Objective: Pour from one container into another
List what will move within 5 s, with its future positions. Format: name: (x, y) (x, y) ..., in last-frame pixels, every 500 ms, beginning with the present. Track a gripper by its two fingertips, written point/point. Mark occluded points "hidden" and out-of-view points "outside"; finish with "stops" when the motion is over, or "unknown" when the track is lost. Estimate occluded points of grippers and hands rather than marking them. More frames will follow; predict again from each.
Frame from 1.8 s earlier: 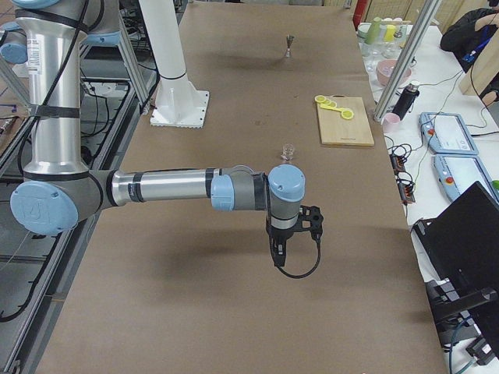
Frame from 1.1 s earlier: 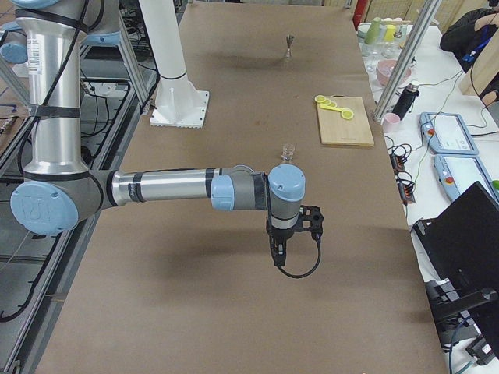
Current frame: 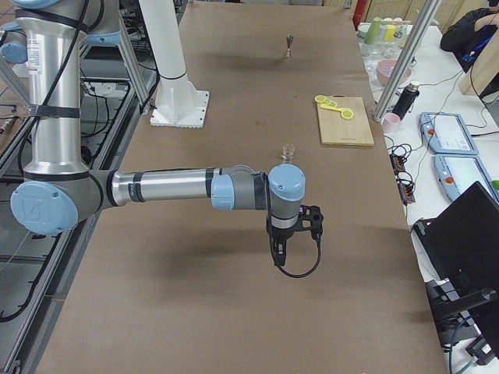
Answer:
robot's left gripper: outside outside outside outside outside outside outside outside outside outside outside/(294, 2)
robot's right gripper: (278, 235)/(278, 262) (278, 234)/(278, 261) (277, 234)/(278, 262) (278, 235)/(278, 262) (282, 230)/(283, 257) (292, 214)/(296, 240) (301, 185)/(308, 210) (309, 160)/(324, 180) (304, 156)/(321, 172) (303, 163)/(322, 174) (296, 163)/(316, 171)

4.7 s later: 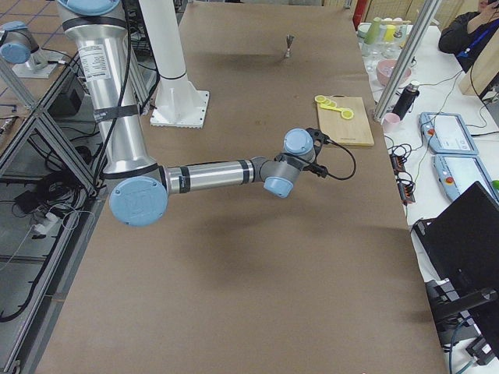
robot's left gripper: outside (298, 0)/(293, 11) (289, 9)/(285, 20) (287, 11)/(283, 21) (284, 17)/(281, 26) (284, 14)/(281, 21) (273, 26)/(270, 33) (271, 34)/(269, 42) (276, 40)/(276, 48) (286, 44)/(288, 52) (290, 44)/(293, 51)
robot's right gripper: (300, 164)/(320, 174) (293, 164)/(314, 170) (290, 164)/(311, 168) (292, 161)/(313, 162) (287, 157)/(307, 156) (281, 157)/(301, 156) (282, 157)/(301, 157) (280, 156)/(300, 155) (277, 155)/(296, 155) stops

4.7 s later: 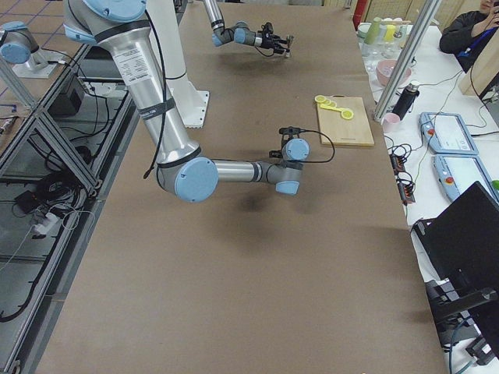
metal jigger: (289, 46) (289, 46) (290, 46) (294, 45) (298, 47) (309, 54) (321, 61) (319, 70) (316, 75) (311, 79) (306, 83)
robot's left gripper: (288, 44)/(290, 52) (291, 43)/(293, 50) (293, 46)/(295, 49) (296, 46)/(297, 48) (304, 50)/(304, 52) (317, 55)/(317, 57) (328, 65)/(328, 68) (326, 75)/(325, 77) (319, 82)/(318, 84) (316, 84)/(315, 87) (313, 86)/(311, 88)
robot's right gripper: (276, 155)/(294, 155) (277, 155)/(293, 155) (279, 155)/(289, 155) (281, 155)/(291, 154) (288, 151)/(298, 150) (294, 138)/(305, 138) (290, 126)/(301, 126) (288, 118)/(300, 119) (285, 110)/(297, 112) (285, 105)/(297, 107) (283, 98)/(295, 101)

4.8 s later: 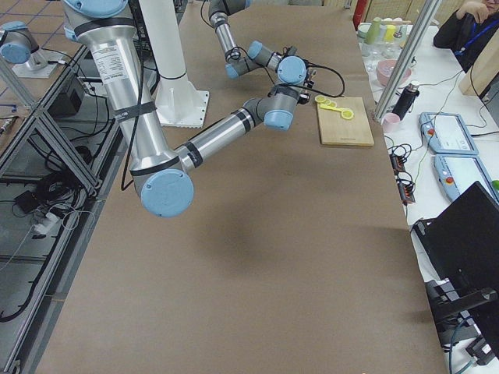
metal jigger: (309, 82) (300, 85) (292, 87) (283, 90) (278, 91) (273, 92) stops
robot's left gripper: (314, 85)/(313, 88) (307, 89)/(306, 91) (300, 93)/(298, 96) (292, 96)/(290, 98) (283, 98)/(281, 100) stops
robot's right gripper: (284, 101)/(296, 103) (280, 93)/(291, 96) (274, 87)/(286, 89) (276, 86)/(287, 88) (277, 90)/(289, 92) (277, 92)/(289, 93) (273, 92)/(284, 93) stops

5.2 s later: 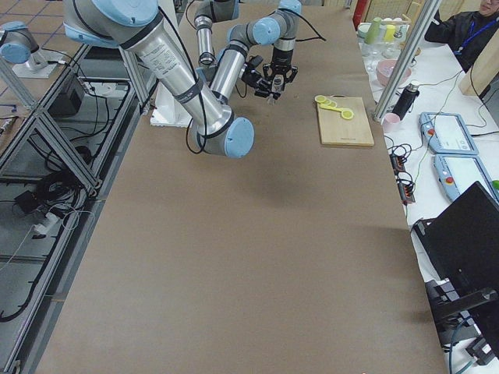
small clear glass cup: (278, 83) (277, 84) (277, 84) (276, 84) (275, 84) (275, 83) (275, 82) (278, 87) (283, 101) (289, 114) hidden
robot's left gripper: (281, 96)/(279, 99) (281, 96)/(279, 99) (281, 96)/(279, 99) (281, 96)/(279, 99) (281, 96)/(279, 99) (281, 96)/(279, 99) (281, 96)/(279, 99) (281, 96)/(279, 99) (281, 96)/(279, 99) (281, 96)/(279, 99) (283, 86)/(281, 89)
robot's right gripper: (271, 90)/(282, 90) (272, 90)/(282, 91) (270, 89)/(281, 90) (269, 88)/(279, 89) (269, 89)/(280, 90) (269, 86)/(279, 87) (268, 86)/(279, 87) (272, 91)/(283, 91) (277, 105)/(289, 105) (282, 116)/(294, 116) (285, 134)/(297, 133)

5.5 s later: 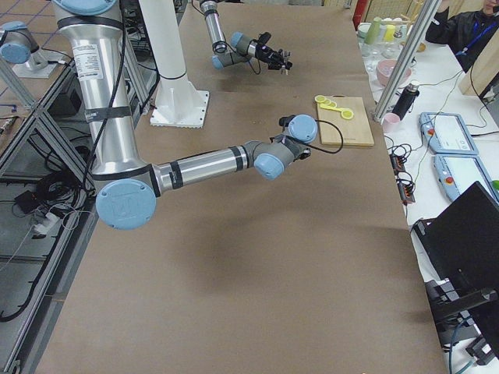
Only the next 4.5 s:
metal jigger: (285, 63) (287, 51) (288, 41) (287, 37) (286, 33) (285, 30) (284, 30) (282, 30) (280, 33) (277, 36)
robot's left gripper: (292, 68)/(290, 71) (295, 53)/(293, 56) (299, 41)/(298, 44) (299, 36)/(298, 39) (296, 33)/(295, 35) (290, 34)/(290, 36) (289, 32)/(289, 35) (288, 32)/(288, 34) (285, 33)/(286, 34) (283, 37)/(284, 38)
robot's right gripper: (281, 158)/(293, 158) (280, 170)/(291, 169) (277, 171)/(288, 170) (279, 164)/(290, 163) (276, 164)/(286, 163) (271, 164)/(282, 163) (267, 166)/(277, 164) (264, 167)/(275, 165) (264, 167)/(274, 166) (260, 167)/(277, 165)

